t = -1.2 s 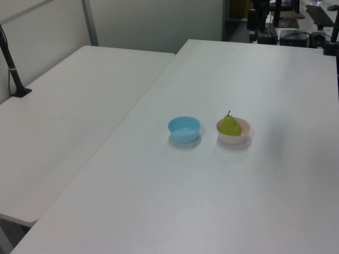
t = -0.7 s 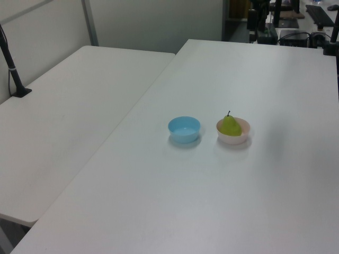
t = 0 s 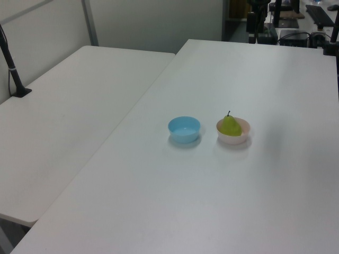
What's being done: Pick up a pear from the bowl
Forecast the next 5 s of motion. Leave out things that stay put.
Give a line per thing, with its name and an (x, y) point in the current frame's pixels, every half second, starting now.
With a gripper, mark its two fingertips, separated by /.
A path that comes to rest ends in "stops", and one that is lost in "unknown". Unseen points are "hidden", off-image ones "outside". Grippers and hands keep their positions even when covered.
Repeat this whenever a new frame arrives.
green pear: (230, 128) (230, 128) (230, 128) (230, 128) (230, 128) (230, 128) (230, 128) (230, 128) (230, 128) (236, 104) (243, 86)
gripper: (260, 33)/(252, 43) (256, 39)/(250, 50) (252, 47)/(248, 59) (246, 60)/(242, 72) (235, 77)/(232, 90) (232, 104)/(230, 118) (232, 116)/(231, 128) (231, 125)/(230, 136) (230, 125)/(230, 135) (237, 97)/(236, 107) (247, 79)/(244, 86)

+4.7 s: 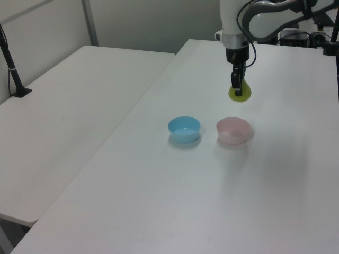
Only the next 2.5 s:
green pear: (240, 91) (246, 82) (245, 93) stops
gripper: (241, 87)/(238, 96) (248, 78)/(245, 86) (248, 89)/(244, 96) (246, 77)/(242, 89) (247, 60)/(242, 73) (253, 49)/(247, 61)

